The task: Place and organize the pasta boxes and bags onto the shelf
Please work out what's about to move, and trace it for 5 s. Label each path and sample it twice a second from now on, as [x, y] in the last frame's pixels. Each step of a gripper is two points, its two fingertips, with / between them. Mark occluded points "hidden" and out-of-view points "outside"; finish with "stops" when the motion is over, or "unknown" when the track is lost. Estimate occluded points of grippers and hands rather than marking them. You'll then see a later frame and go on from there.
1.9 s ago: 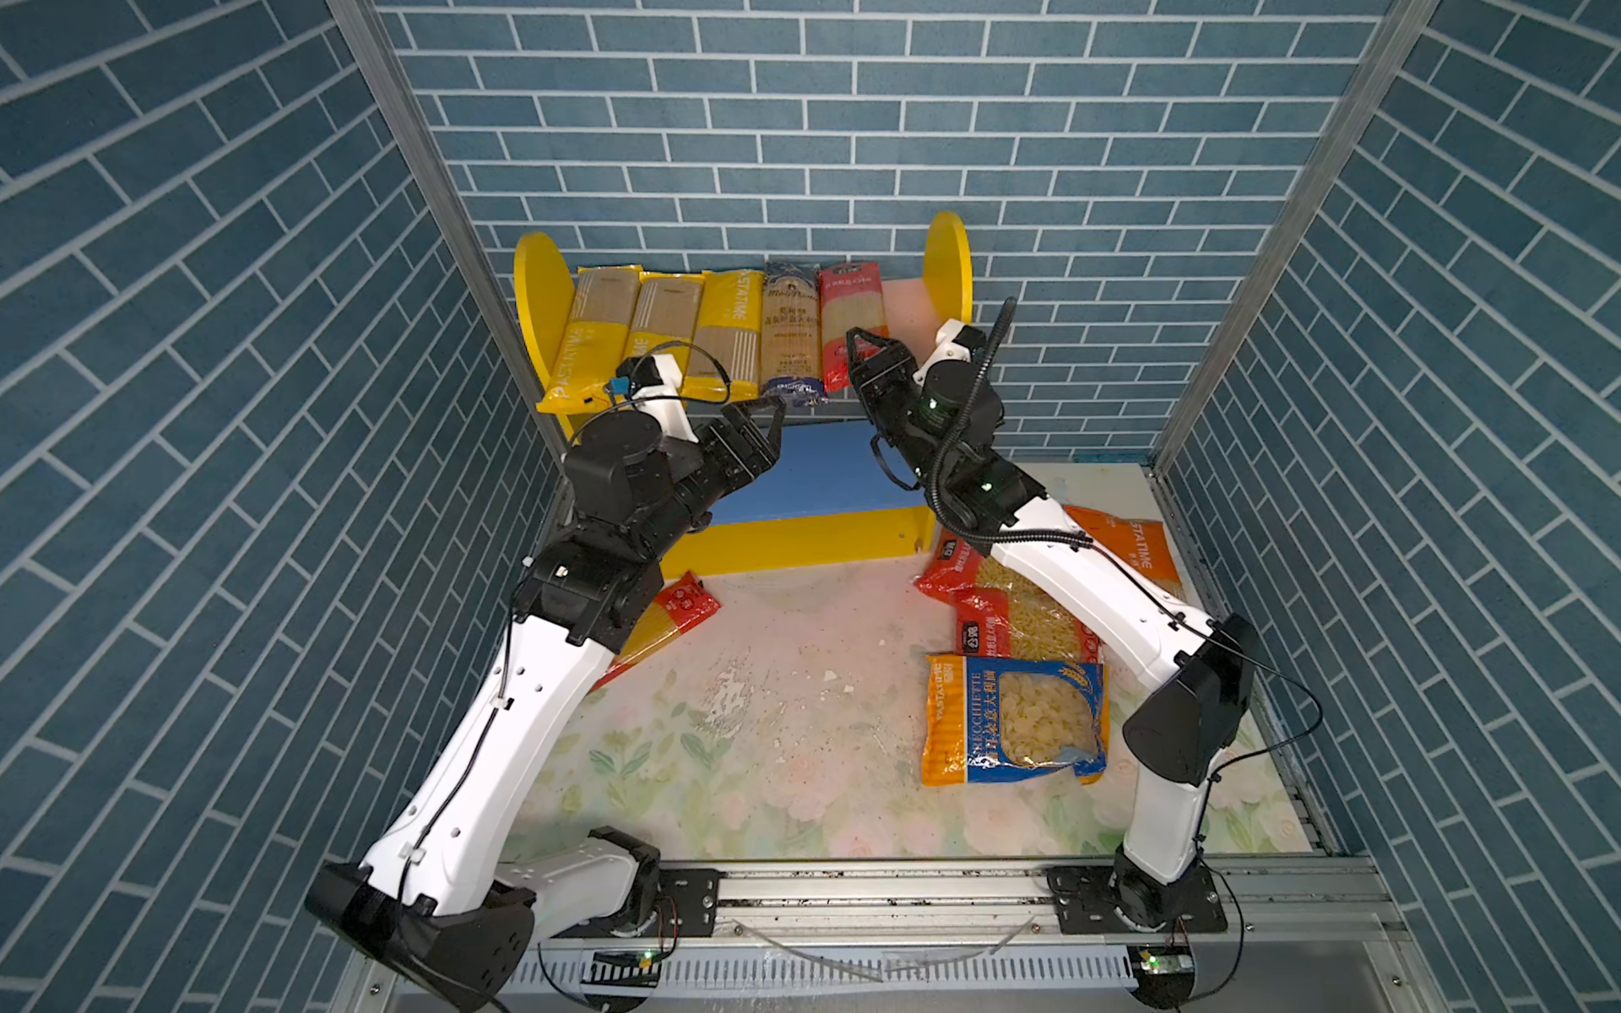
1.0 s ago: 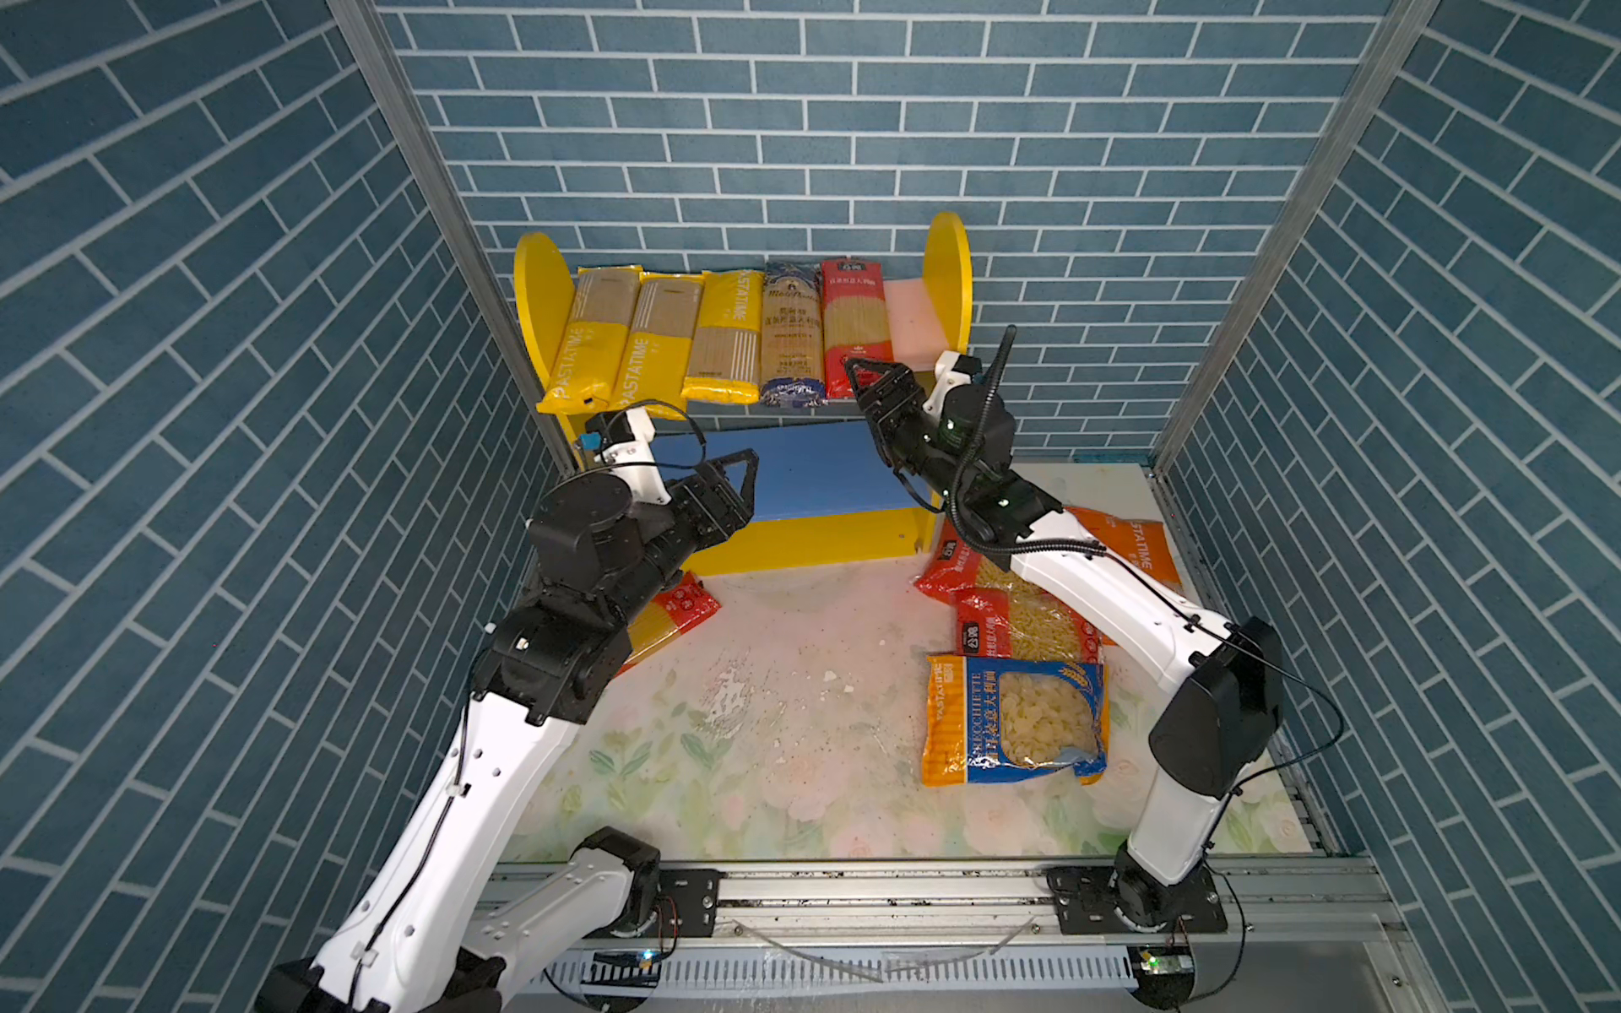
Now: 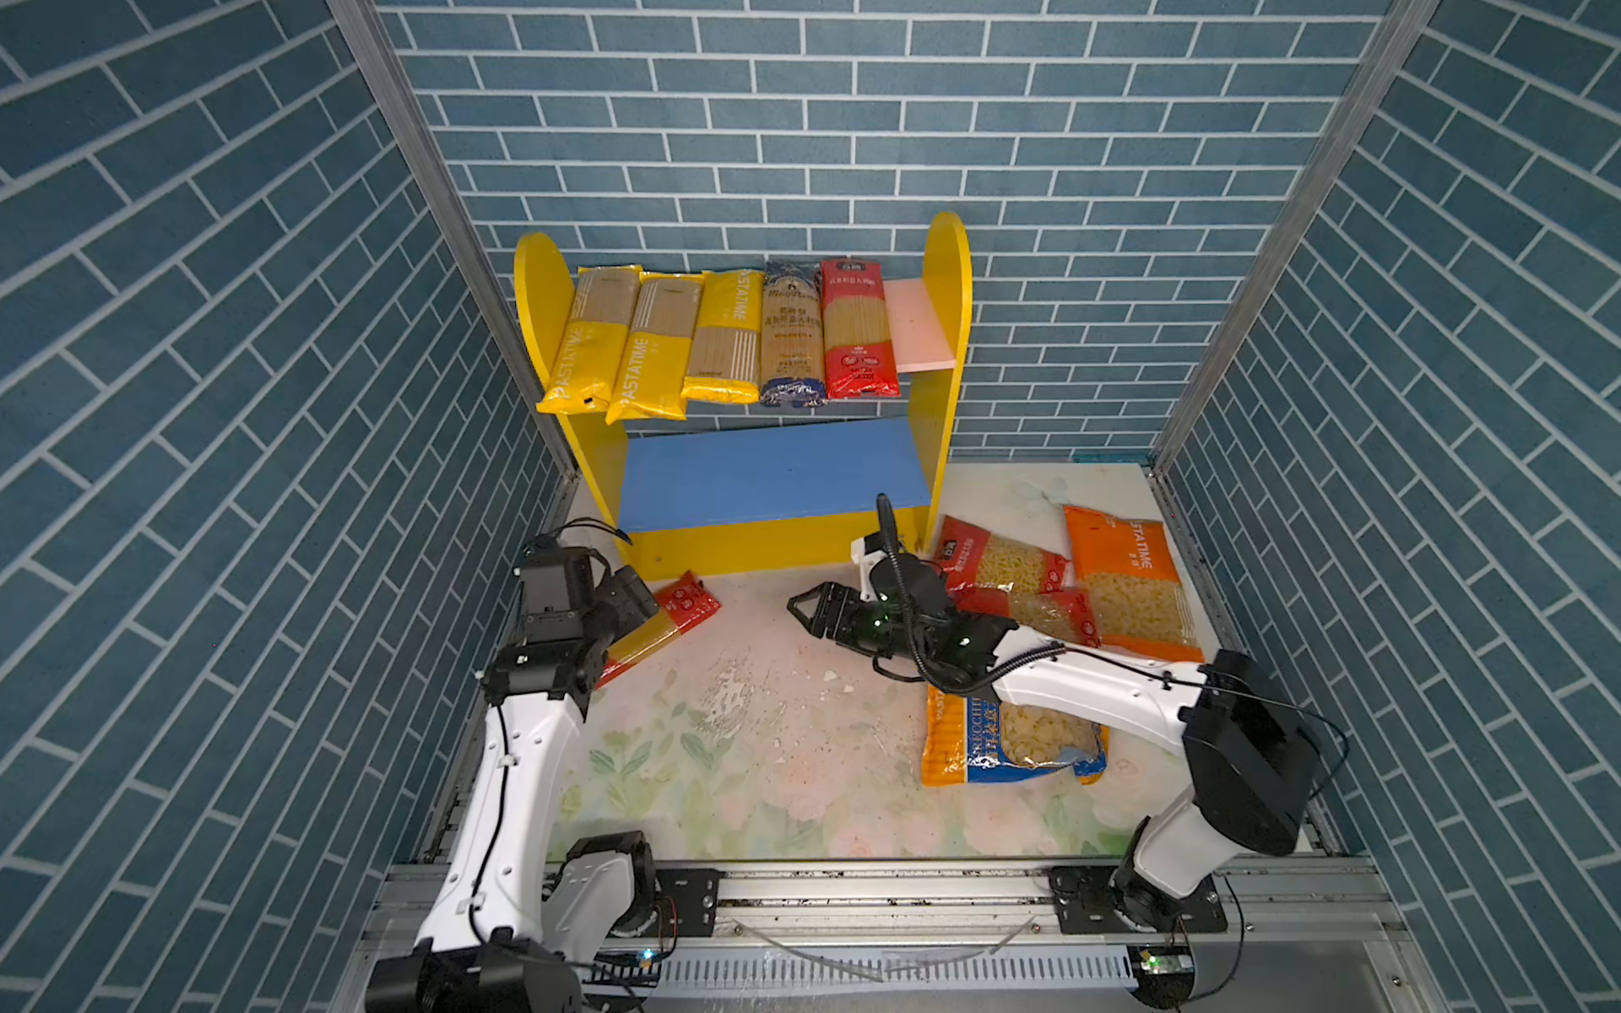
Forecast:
red spaghetti bag: [636, 638] [636, 638] [644, 640] [688, 658] [709, 666] [709, 666] [716, 664] [760, 670] [806, 677] stops
robot's left gripper: [590, 616]/[641, 583] [581, 629]/[616, 587] [600, 647]/[624, 604] [690, 681]/[718, 641] [651, 680]/[687, 640] [690, 692]/[717, 665] [707, 689]/[718, 676] [719, 684]/[731, 668] [750, 698]/[768, 679] [798, 700]/[809, 691] [793, 695]/[803, 687]
robot's right gripper: [792, 603]/[823, 616] [788, 637]/[818, 648] [795, 642]/[825, 653] [802, 641]/[831, 654] [804, 645]/[834, 658] [756, 660]/[784, 672] [727, 666]/[745, 674] [754, 664]/[756, 665] [829, 680]/[850, 686] [838, 701]/[864, 706] [827, 701]/[834, 703]

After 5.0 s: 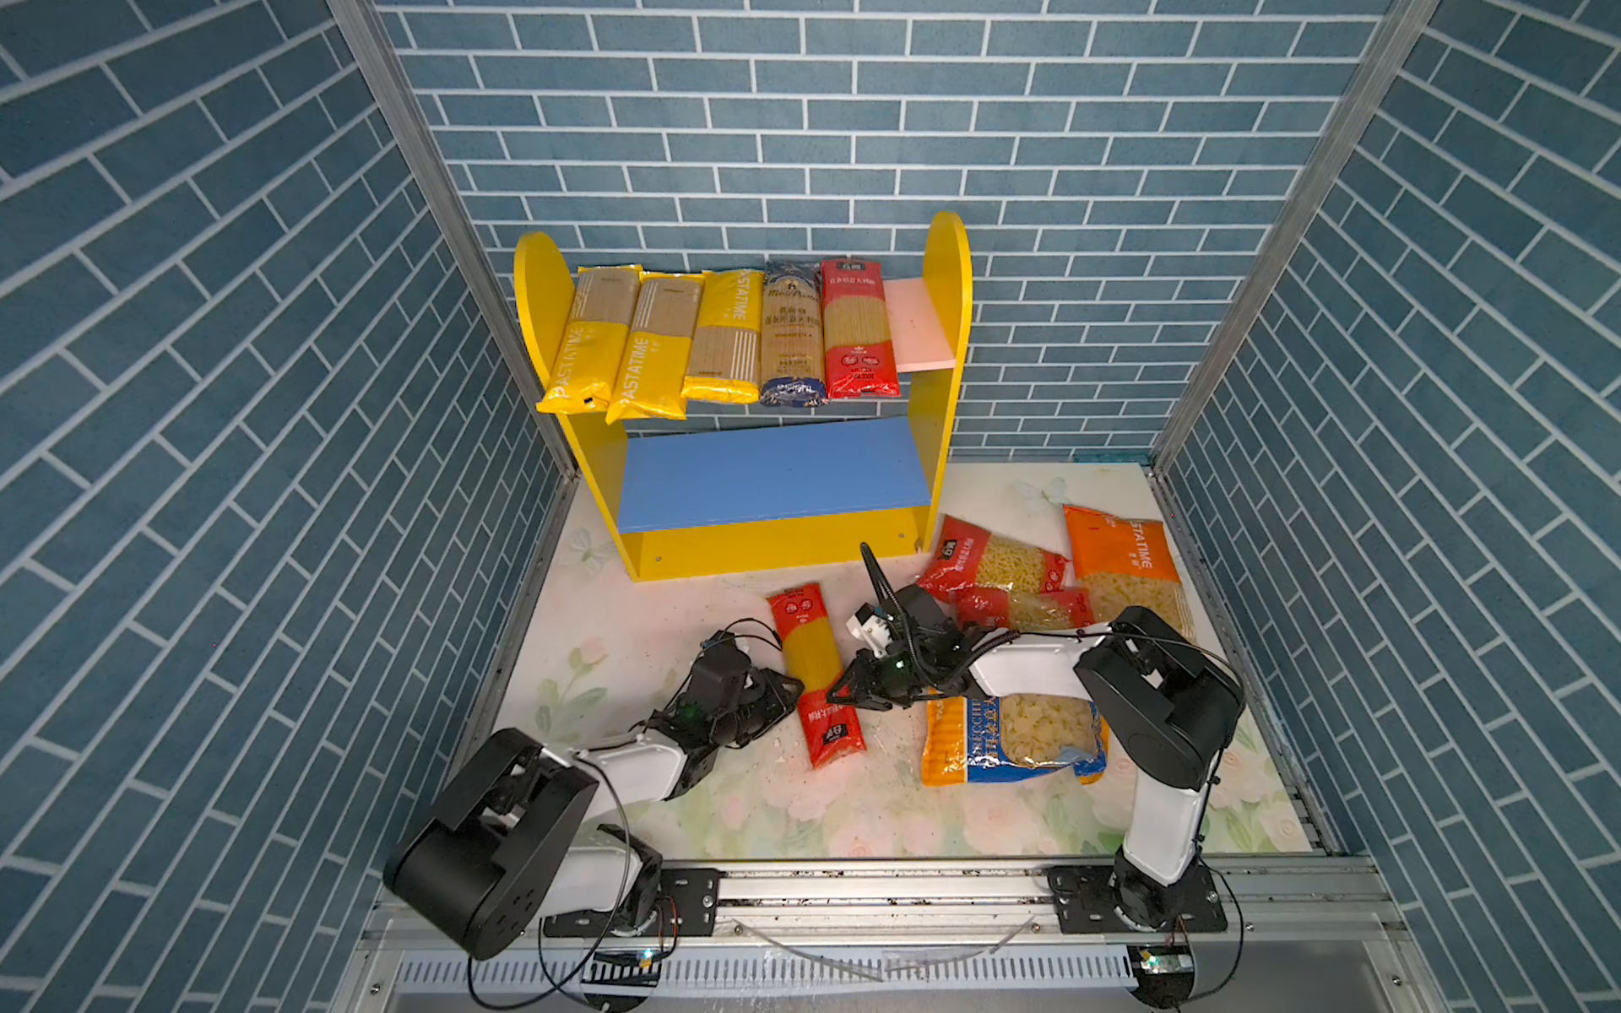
red spaghetti bag: [816, 674] [833, 676] [818, 650] [803, 623] [810, 620] [836, 643] [861, 663] [869, 651] [878, 601] [881, 562] [851, 566]
robot's left gripper: [791, 695]/[802, 686] [761, 680]/[783, 660] [772, 667]/[796, 642] [797, 626]/[813, 609] [816, 611]/[822, 605] [846, 635]/[850, 630] [876, 660]/[879, 657] [880, 649]/[887, 643] [759, 593]/[777, 582] [784, 637]/[810, 622] [817, 623]/[847, 606]
robot's right gripper: [828, 700]/[833, 702] [837, 702]/[842, 703] [823, 687]/[827, 687] [810, 656]/[812, 657] [817, 654]/[823, 657] [890, 605]/[907, 612] [888, 602]/[899, 611] [884, 578]/[885, 582] [919, 524]/[922, 529] [944, 518]/[949, 524] [902, 538]/[907, 545]

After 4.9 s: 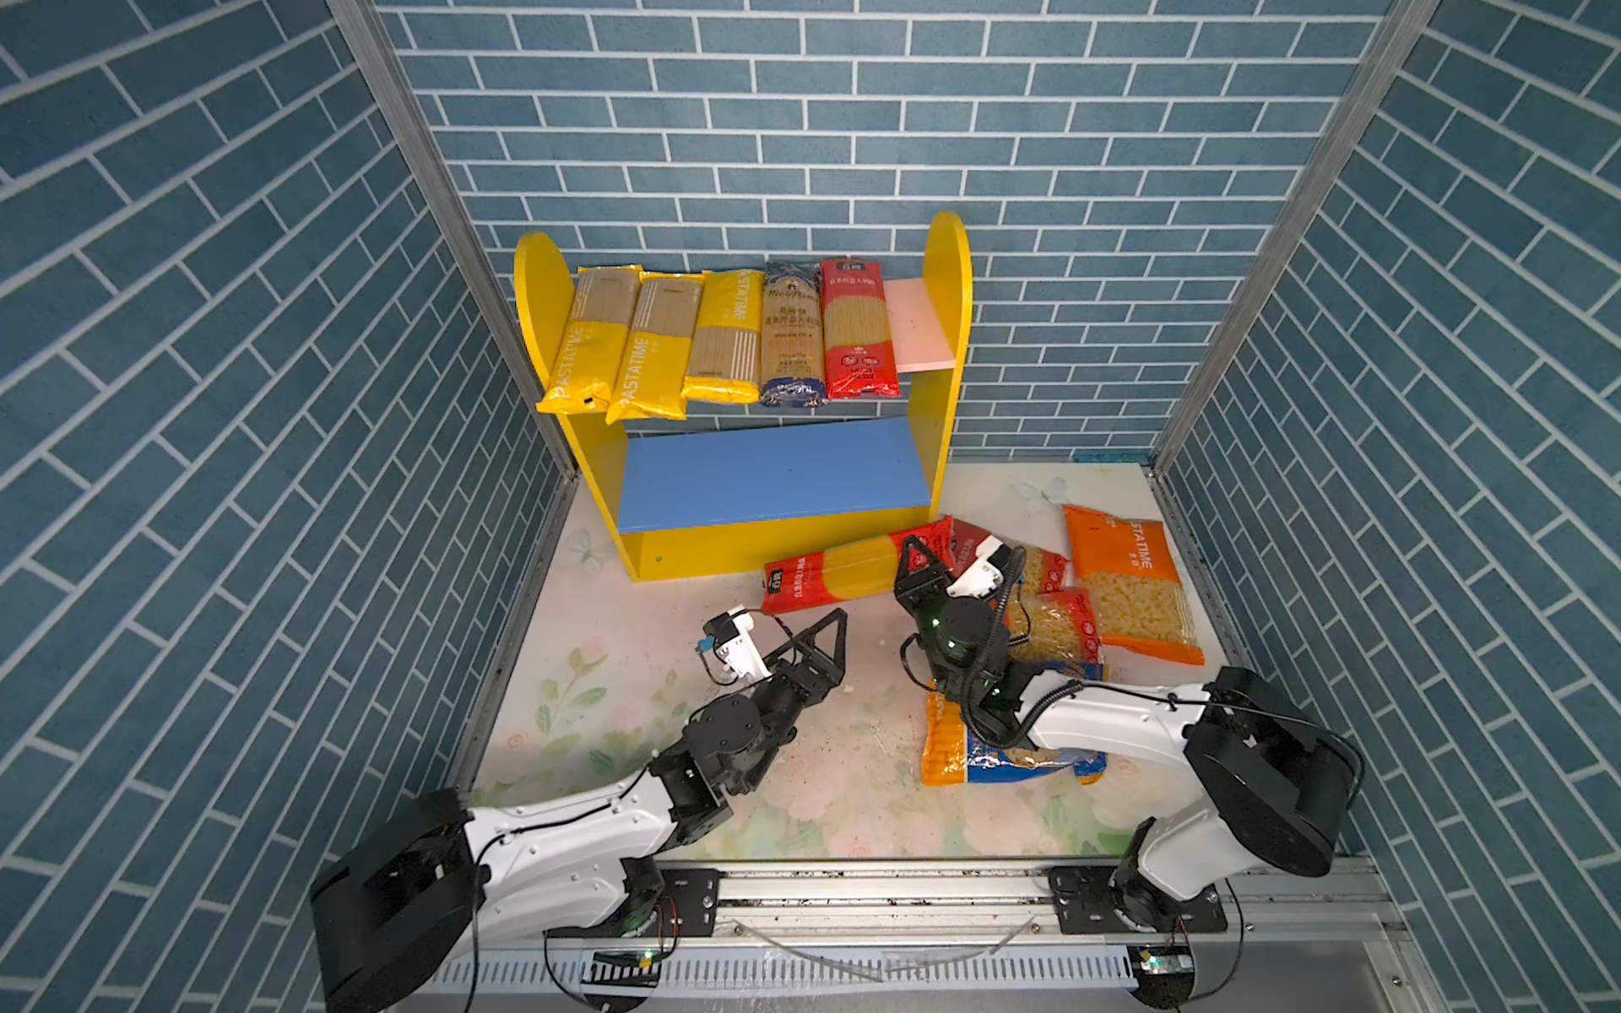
red spaghetti bag: [859, 567] [809, 557] [791, 557] [777, 557] [756, 557] [776, 570] [789, 579] [798, 584] [810, 586] [837, 528] [865, 470]
robot's left gripper: [813, 631]/[844, 614] [817, 595]/[839, 577] [786, 556]/[796, 541] [788, 552]/[793, 545] [751, 540]/[758, 532] [778, 564]/[783, 555] [789, 568]/[793, 560] [796, 573]/[801, 565] [800, 580]/[809, 564] [777, 574]/[784, 564] [775, 597]/[783, 583]
robot's right gripper: [910, 538]/[915, 545] [871, 532]/[874, 539] [854, 532]/[855, 538] [850, 539]/[849, 553] [889, 583]/[894, 599] [877, 611]/[881, 626] [841, 614]/[848, 622] [845, 606]/[852, 614] [858, 604]/[861, 607] [917, 556]/[920, 560] [942, 488]/[944, 493]

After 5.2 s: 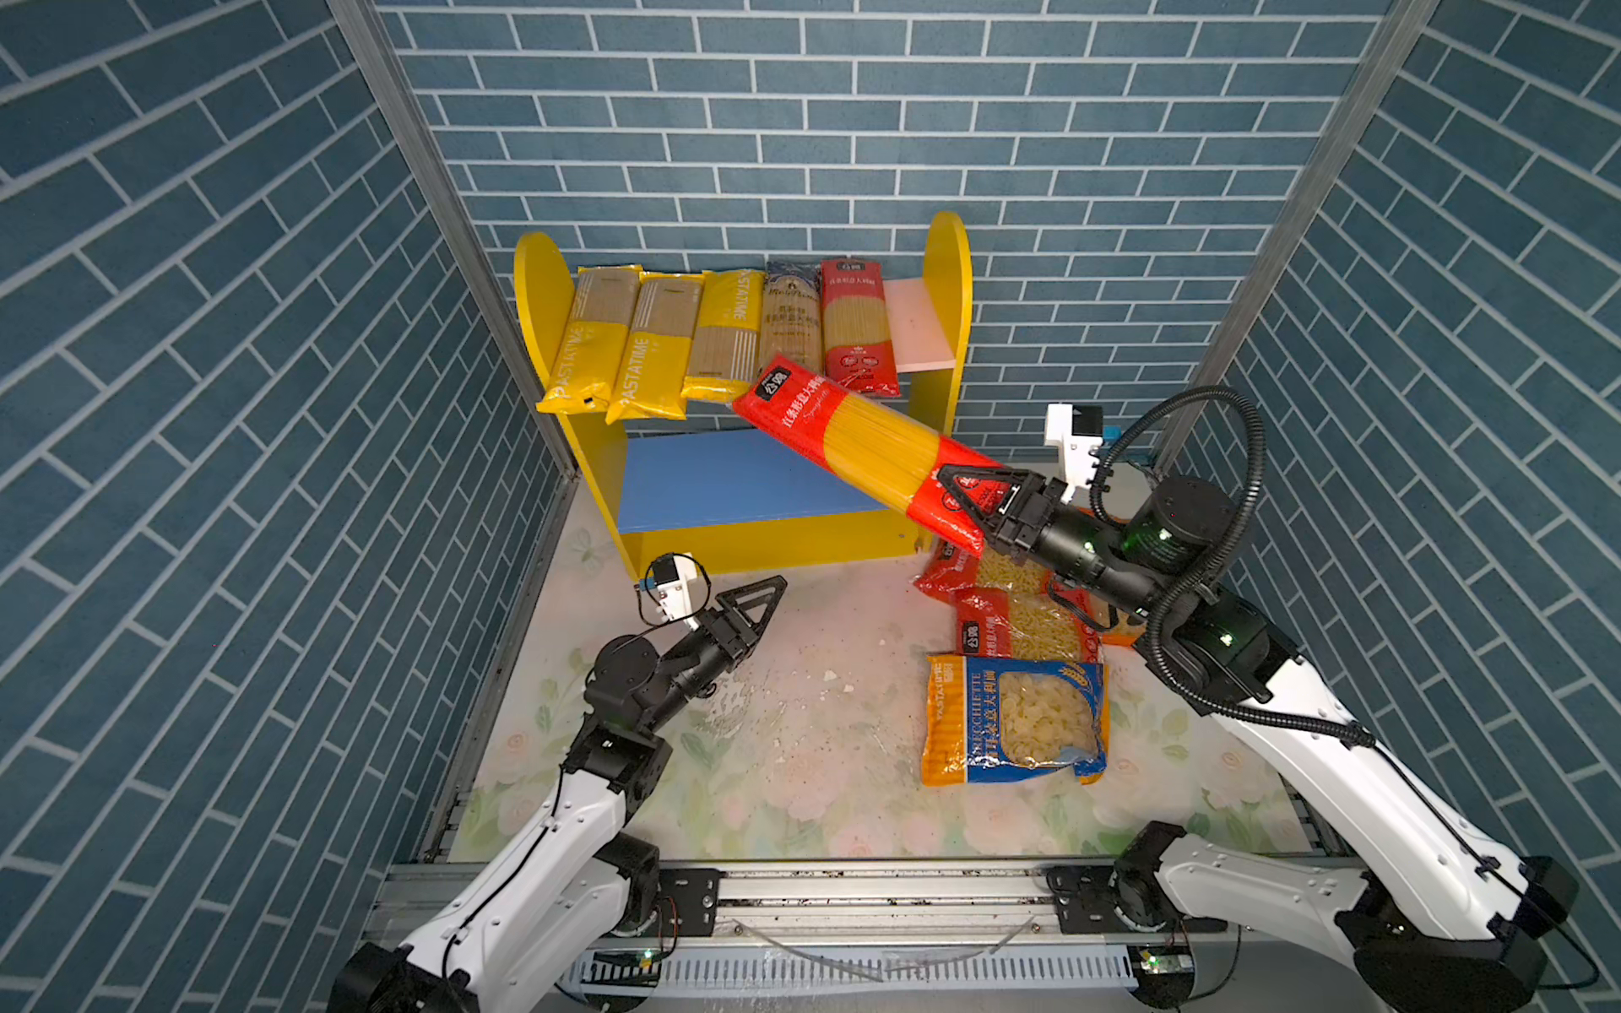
red spaghetti bag: [874, 451] [899, 371] [919, 309] stops
blue and orange pasta bag: [1016, 719] [1016, 719] [1016, 719] [1016, 719] [1016, 719] [1016, 719] [1002, 723] [907, 746] [861, 755] stops
red macaroni bag: [1028, 633] [1028, 633] [1028, 633] [1028, 633] [1028, 633] [1028, 633] [1028, 633] [1025, 637] [1023, 645] [1016, 641] [995, 624]
robot's left gripper: [776, 597]/[784, 582] [776, 597]/[784, 582] [776, 604]/[784, 589] [775, 605]/[783, 591] [805, 614]/[820, 605] [876, 664]/[912, 673] [888, 696]/[926, 701] [829, 638]/[871, 640] [913, 652]/[955, 663] [918, 670]/[959, 681] [904, 662]/[941, 660]
robot's right gripper: [943, 469]/[944, 474] [964, 369]/[968, 376] [931, 335]/[935, 343] [937, 308]/[944, 334] [1001, 370]/[1008, 403] [1028, 575]/[1065, 594] [1073, 675]/[1105, 704] [932, 699]/[960, 712] [1069, 636]/[1103, 671] [1048, 642]/[1069, 665] [1020, 622]/[1021, 625]

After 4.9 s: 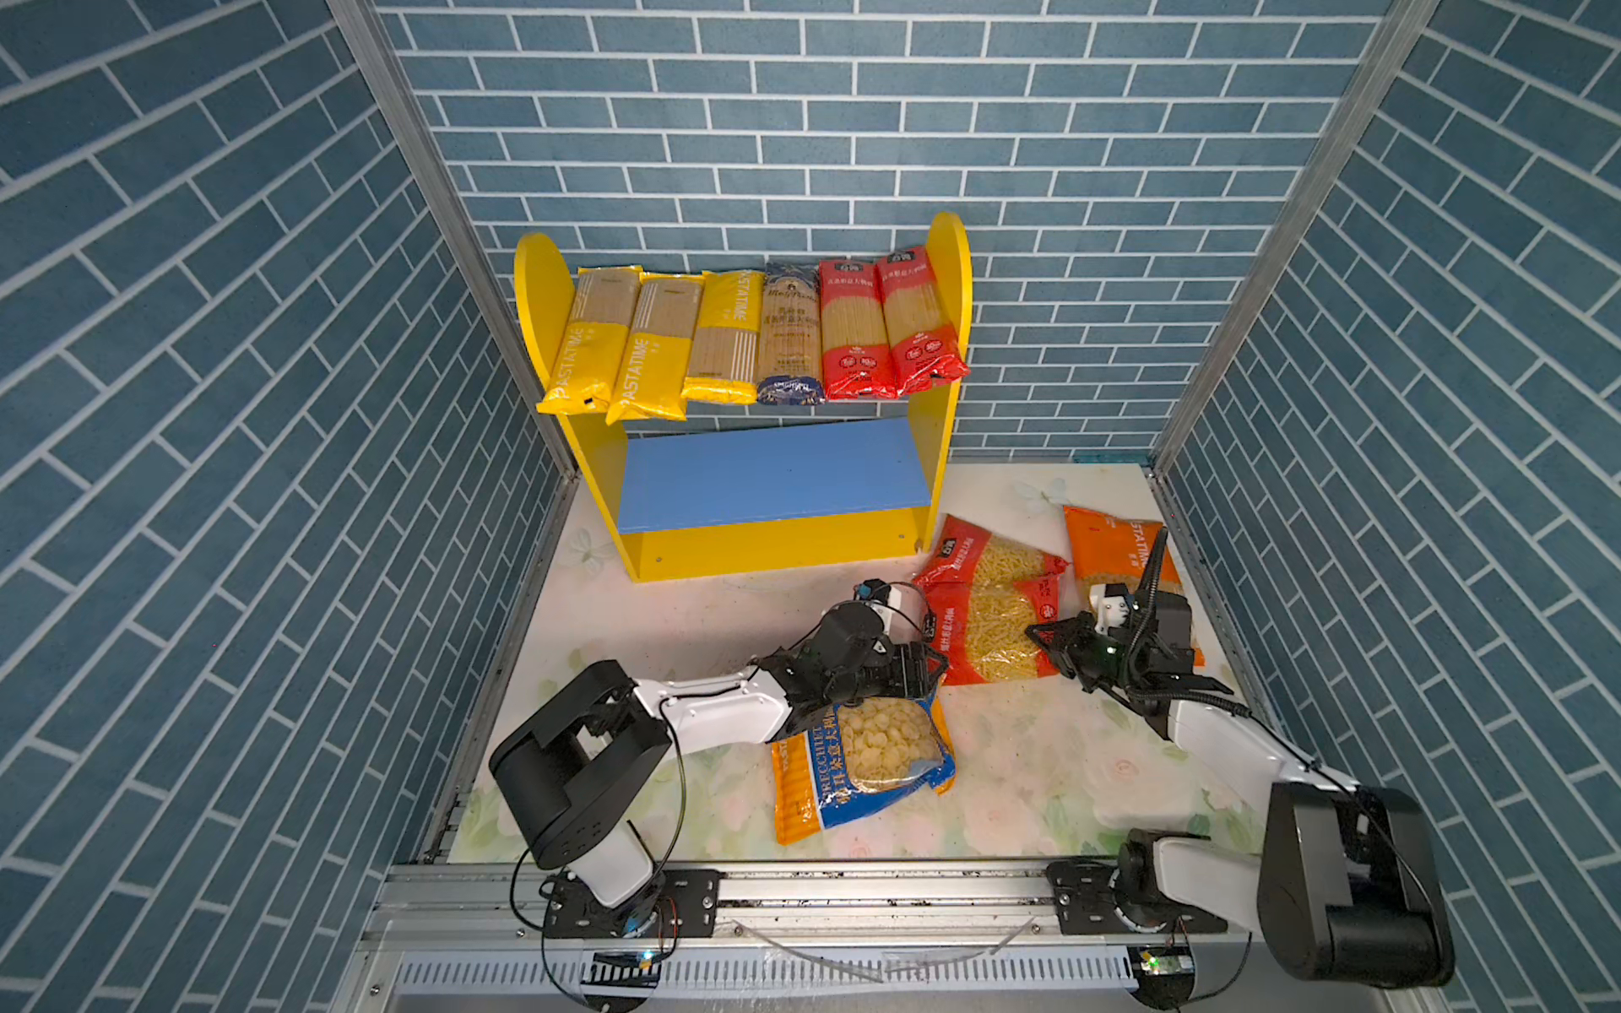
red macaroni bag: [995, 631] [978, 595] [890, 557] [859, 584] [912, 660] [919, 664] [916, 663] [900, 653] [905, 631] [854, 591] [796, 520]
robot's left gripper: [909, 663]/[947, 663] [883, 637]/[921, 630] [844, 640]/[870, 617] [809, 631]/[827, 601] [797, 658]/[831, 634] [843, 680]/[884, 663] [864, 690]/[899, 675] [867, 673]/[888, 660] [825, 653]/[849, 634] [726, 643]/[752, 610] [694, 660]/[721, 620]
robot's right gripper: [1027, 631]/[1028, 634] [1008, 575]/[1009, 578] [903, 544]/[904, 547] [873, 577]/[873, 579] [940, 661]/[955, 681] [995, 650]/[1022, 668] [958, 646]/[980, 664] [922, 657]/[931, 667] [913, 625]/[915, 627] [854, 583]/[856, 584] [792, 501]/[794, 501]

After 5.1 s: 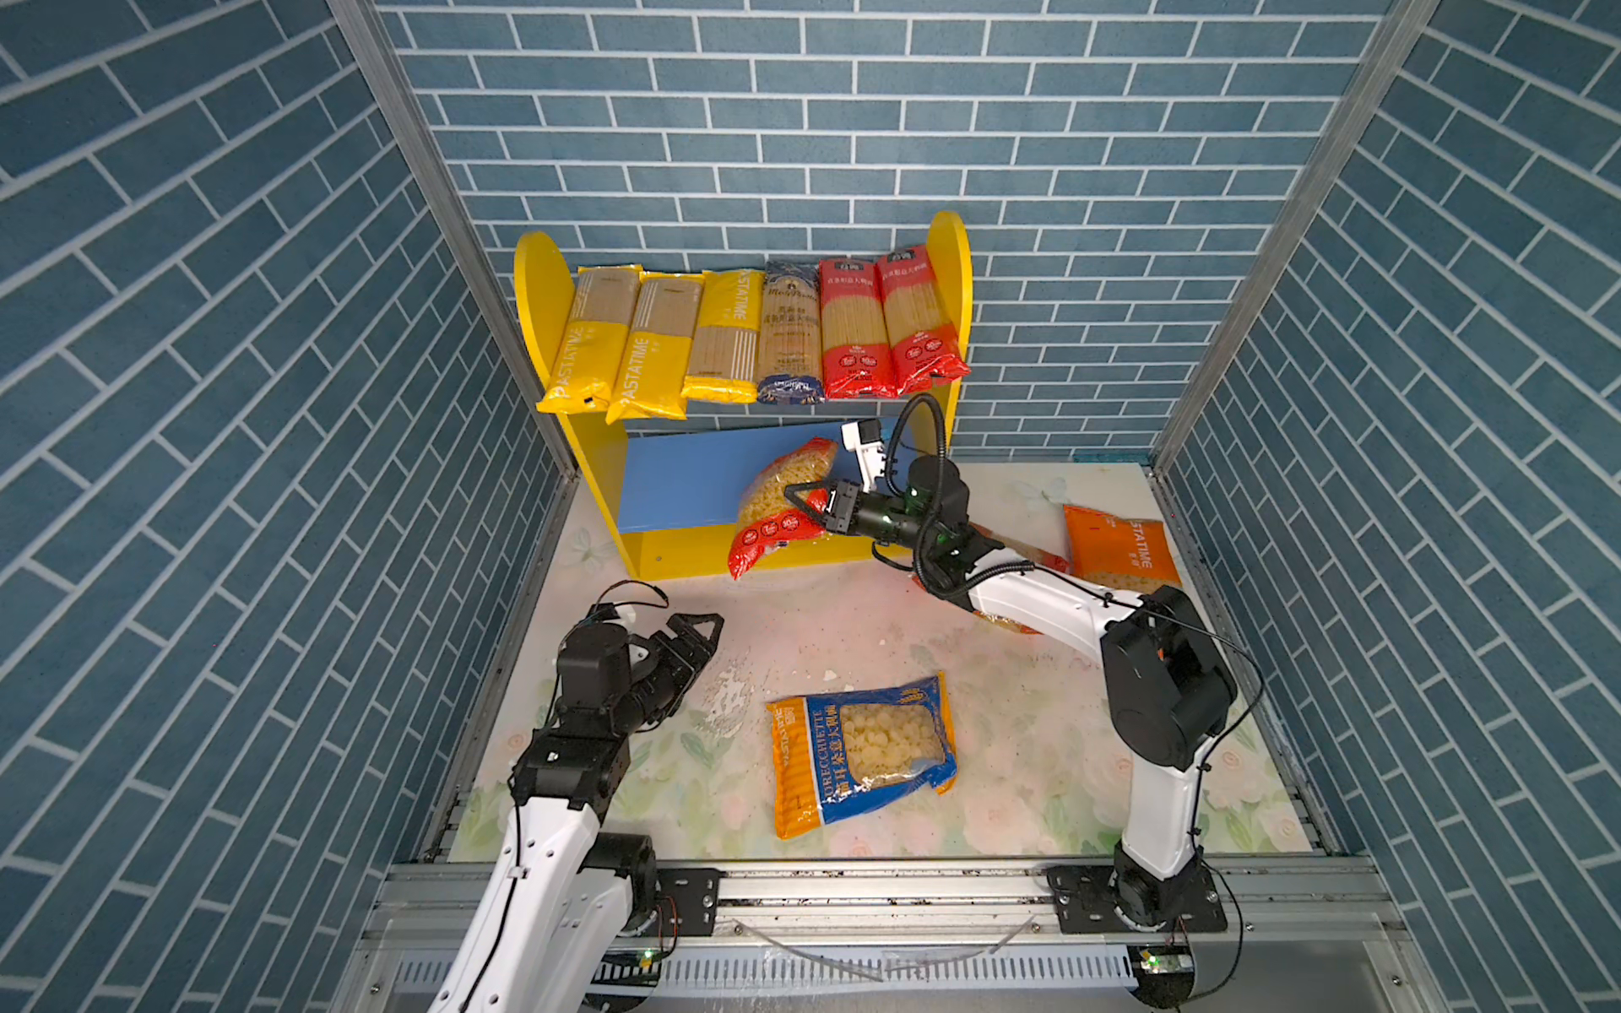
red macaroni bag: [785, 504] [783, 506] [766, 498] [723, 478] [707, 475] [710, 473] [712, 471] [697, 474] [677, 478] stops
robot's left gripper: [695, 660]/[721, 620] [701, 656]/[724, 615] [702, 610]/[722, 570] [682, 597]/[707, 558] [660, 578]/[681, 536] [678, 536]/[695, 503] [692, 509]/[696, 501] [657, 495]/[657, 495] [650, 512]/[650, 512] [658, 499]/[658, 499] [636, 503]/[663, 475]
robot's right gripper: [785, 490]/[786, 491] [806, 513]/[807, 514] [792, 503]/[793, 504] [732, 476]/[734, 478] [721, 492]/[736, 510] [788, 549]/[802, 569] [839, 605]/[852, 623] [851, 600]/[863, 617] [856, 609]/[869, 626] [861, 612]/[875, 627] [910, 615]/[931, 627]

